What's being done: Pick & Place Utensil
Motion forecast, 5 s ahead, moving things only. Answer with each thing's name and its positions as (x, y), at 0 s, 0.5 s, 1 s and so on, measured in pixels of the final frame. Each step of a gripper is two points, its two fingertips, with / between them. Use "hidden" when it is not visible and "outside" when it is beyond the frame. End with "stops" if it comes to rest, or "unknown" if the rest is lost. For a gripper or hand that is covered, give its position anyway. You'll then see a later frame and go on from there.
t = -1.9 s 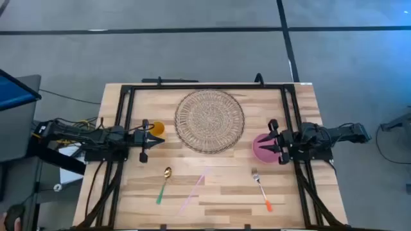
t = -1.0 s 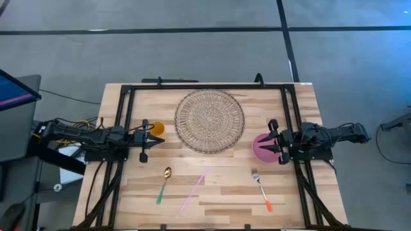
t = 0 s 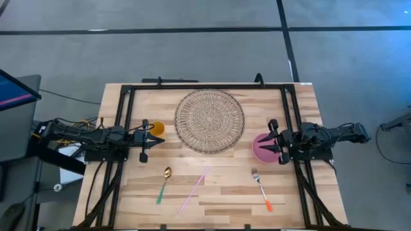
pink bowl: (266, 148) (266, 148) (266, 148) (266, 148) (266, 148) (266, 148) (266, 148) (266, 148) (266, 148) (266, 148) (241, 143)
robot's left gripper: (165, 141)/(165, 141) (165, 141)/(165, 141) (165, 141)/(165, 141) (165, 141)/(165, 141) (165, 139)/(165, 139) (165, 132)/(165, 137) (173, 129)/(173, 135) stops
robot's right gripper: (259, 147)/(258, 142) (259, 147)/(258, 142) (259, 147)/(258, 142) (259, 147)/(258, 142) (264, 141)/(263, 137) (262, 137)/(261, 129) (252, 146)/(252, 138) (257, 153)/(259, 146) (254, 156)/(259, 150) (256, 158)/(258, 155) (249, 156)/(249, 156)

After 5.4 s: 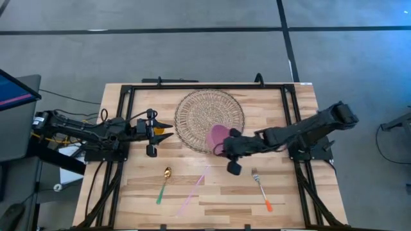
pink bowl: (221, 140) (217, 136) (213, 132) stops
robot's left gripper: (173, 126)/(174, 133) (175, 128)/(175, 134) (175, 127)/(176, 134) (175, 127)/(176, 133) (175, 127)/(176, 133) (175, 127)/(176, 133) (175, 127)/(176, 134) (179, 123)/(180, 129) (193, 141)/(193, 146) (176, 172)/(177, 176) (162, 180)/(165, 183)
robot's right gripper: (219, 155)/(219, 155) (209, 146)/(209, 146) (209, 145)/(209, 144) (210, 145)/(210, 141) (209, 149)/(210, 142) (217, 149)/(217, 144) (225, 152)/(225, 147) (230, 140)/(230, 136) (232, 136)/(232, 132) stops

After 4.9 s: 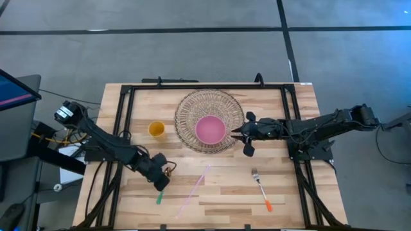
gold spoon with green handle: (164, 185) (164, 185) (167, 181) (183, 161) (197, 144) (204, 142) (207, 137) (205, 138) (205, 138) (206, 138) (210, 138)
robot's left gripper: (163, 178)/(165, 182) (164, 183)/(167, 186) (166, 182)/(166, 182) (190, 162)/(190, 162) (198, 140)/(198, 140) (205, 140)/(205, 140) (208, 137)/(208, 137) (205, 138)/(206, 137) (205, 137)/(206, 135) (205, 137)/(206, 136) (206, 134)/(207, 133)
robot's right gripper: (231, 137)/(231, 132) (231, 137)/(231, 133) (231, 137)/(232, 133) (230, 135)/(230, 131) (228, 134)/(229, 129) (228, 123)/(229, 121) (216, 122)/(216, 122) (209, 129)/(209, 129) stops

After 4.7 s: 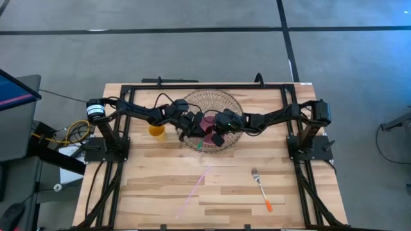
fork with orange handle: (262, 189) (262, 189) (262, 189) (262, 189) (262, 189) (262, 189) (262, 189) (262, 189) (259, 186) (244, 172) (231, 159)
robot's left gripper: (205, 137)/(207, 135) (206, 134)/(207, 132) (205, 129)/(206, 129) (200, 123)/(200, 124) (199, 123)/(198, 124) (195, 134)/(193, 137) (196, 126)/(196, 127) stops
robot's right gripper: (209, 128)/(209, 128) (209, 128)/(209, 128) (209, 124)/(209, 124) (222, 143)/(222, 143) (237, 157)/(237, 157) (258, 181)/(258, 181) (262, 191)/(263, 191) (260, 191)/(263, 188) (261, 189)/(263, 187) (255, 181)/(255, 180) (227, 153)/(227, 153)

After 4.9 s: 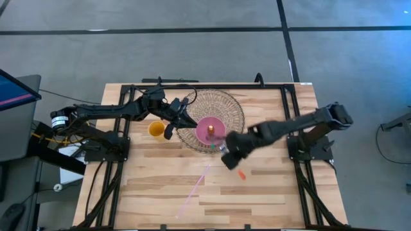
fork with orange handle: (232, 161) (226, 153) (220, 144) (216, 139) stops
robot's left gripper: (197, 125)/(196, 127) (197, 125)/(196, 127) (196, 128)/(195, 130) (195, 129)/(195, 130) (195, 129)/(195, 130) (195, 129)/(195, 130) (195, 128)/(195, 130) (199, 116)/(199, 117) (203, 115)/(202, 117) (207, 111)/(206, 116) (186, 122)/(188, 126)
robot's right gripper: (231, 160)/(231, 160) (220, 144)/(220, 144) (213, 137)/(213, 137) (213, 137)/(214, 137) (213, 136)/(214, 136) (212, 134)/(214, 134) (213, 124)/(214, 123) (229, 113)/(230, 111) (236, 118)/(237, 116) (229, 117)/(229, 114) (226, 108)/(227, 105)

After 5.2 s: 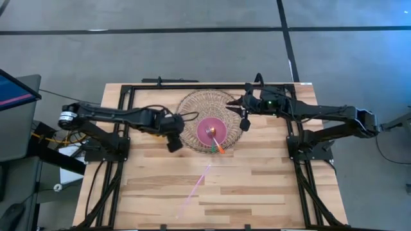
yellow cup: (157, 131) hidden hidden (172, 124) (180, 116) (188, 108) (192, 105) stops
robot's left gripper: (177, 128)/(179, 133) (162, 132)/(165, 136) (159, 133)/(161, 136) (177, 121)/(177, 121) (190, 106)/(190, 106) (193, 109)/(193, 109) (195, 106)/(195, 108) (200, 108)/(201, 112) (191, 156)/(192, 160) (198, 175)/(199, 178) (201, 180)/(202, 183)
robot's right gripper: (226, 108)/(226, 105) (223, 114)/(223, 111) (222, 115)/(222, 112) (221, 113)/(221, 110) (221, 112)/(221, 110) (221, 113)/(221, 110) (221, 113)/(221, 110) (221, 113)/(221, 110) (221, 114)/(222, 111) stops

